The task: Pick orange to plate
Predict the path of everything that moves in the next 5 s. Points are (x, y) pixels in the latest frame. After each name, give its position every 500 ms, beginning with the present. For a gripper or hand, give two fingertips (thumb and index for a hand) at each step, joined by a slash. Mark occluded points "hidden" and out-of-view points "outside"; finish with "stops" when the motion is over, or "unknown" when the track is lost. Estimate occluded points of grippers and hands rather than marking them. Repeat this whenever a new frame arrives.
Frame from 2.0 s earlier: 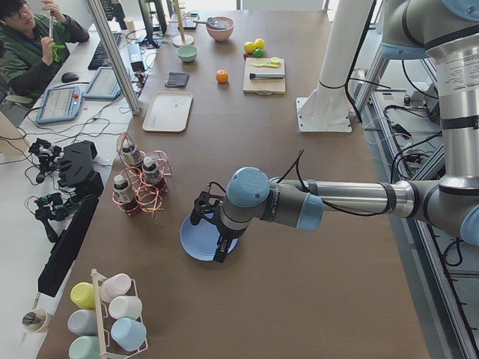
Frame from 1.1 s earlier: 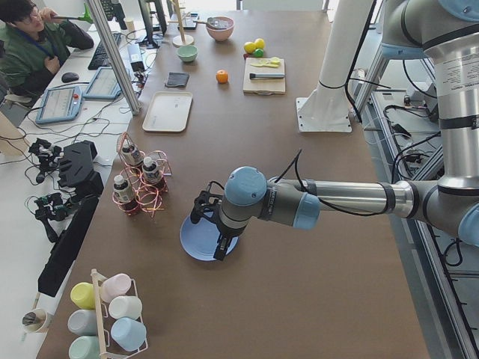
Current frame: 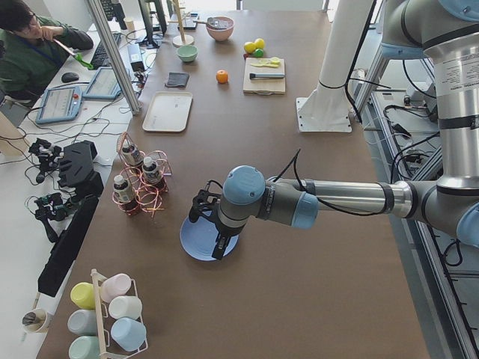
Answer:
reacher stick with green claw: (69, 52) (69, 55) (69, 58) (66, 54) (63, 50) (60, 47) (58, 45) (56, 42) stops
hand on the right: (45, 36)/(41, 30) (46, 39)/(41, 33) (47, 41)/(41, 36) (49, 43)/(44, 43) (50, 44)/(47, 50) (52, 45)/(50, 54) (55, 46)/(51, 54) (57, 46)/(53, 55) (58, 46)/(55, 54) (59, 45)/(58, 53) (60, 45)/(59, 53)
robot's left gripper: (217, 253)/(228, 227) (218, 253)/(228, 227) (218, 254)/(228, 227) (218, 254)/(228, 228) (218, 256)/(228, 229) (209, 247)/(220, 221) (203, 246)/(215, 220) (195, 252)/(207, 227) (188, 262)/(200, 238) (195, 259)/(206, 237) (201, 263)/(211, 242)
robot's right gripper: (241, 2)/outside (241, 2)/outside (241, 2)/outside (240, 1)/outside (240, 1)/outside (240, 1)/outside (239, 0)/outside (235, 2)/outside (231, 4)/outside (228, 5)/outside (227, 5)/outside

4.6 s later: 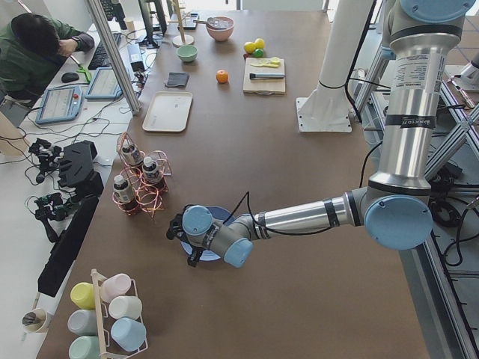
blue plate: (209, 233) (209, 233) (210, 233) (211, 229) (215, 219) (220, 199) (227, 164) (235, 129) (240, 107) stops
robot's left gripper: (197, 260)/(207, 238) (202, 264)/(212, 243) (205, 267)/(214, 247) (210, 260)/(211, 256) (207, 252)/(208, 250) (205, 221)/(206, 220) (212, 179)/(213, 178) (231, 139)/(231, 138) (240, 120)/(240, 120) (243, 120)/(243, 119) (238, 123)/(238, 118)
robot's right gripper: (228, 5)/outside (227, 5)/(229, 0) (227, 5)/outside (227, 5)/outside (226, 4)/outside (222, 7)/(223, 1) (217, 14)/(220, 8) (217, 24)/(221, 18) (216, 31)/(220, 25) (215, 38)/(220, 32) (216, 41)/(220, 35)

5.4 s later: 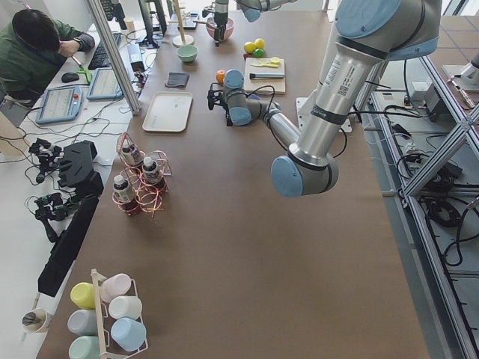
orange: (222, 76) (222, 76) (222, 76) (222, 76) (222, 76) (225, 78) (229, 81) (239, 95) (242, 102) (242, 105) (242, 105)
robot's left gripper: (228, 125)/(228, 110) (218, 130)/(220, 114) (212, 135)/(216, 118) (210, 136)/(215, 120) (210, 136)/(214, 120) (205, 136)/(213, 121) (196, 148)/(206, 133) (195, 161)/(205, 146) (194, 165)/(203, 150) stops
robot's right gripper: (217, 47)/(222, 41) (220, 62)/(223, 55) (218, 73)/(221, 65) (220, 79)/(222, 71) (220, 81)/(223, 73) (217, 80)/(220, 74) (226, 85)/(229, 79) (237, 100)/(239, 93) (239, 108)/(241, 100) (240, 111)/(242, 102) (232, 102)/(235, 93)

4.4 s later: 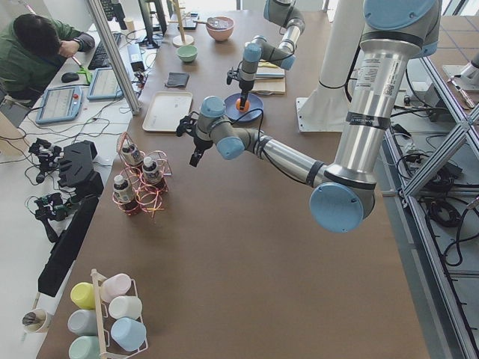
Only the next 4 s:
robot's left gripper: (194, 166)/(203, 151) (194, 166)/(203, 151) (194, 177)/(204, 161) (190, 209)/(202, 191) (188, 233)/(201, 213) (190, 246)/(201, 222) (198, 260)/(208, 234) stops
robot's right gripper: (240, 111)/(242, 102) (236, 108)/(239, 97) (223, 82)/(227, 74) (218, 45)/(219, 38) (227, 16)/(226, 10) (238, 8)/(237, 1) stops

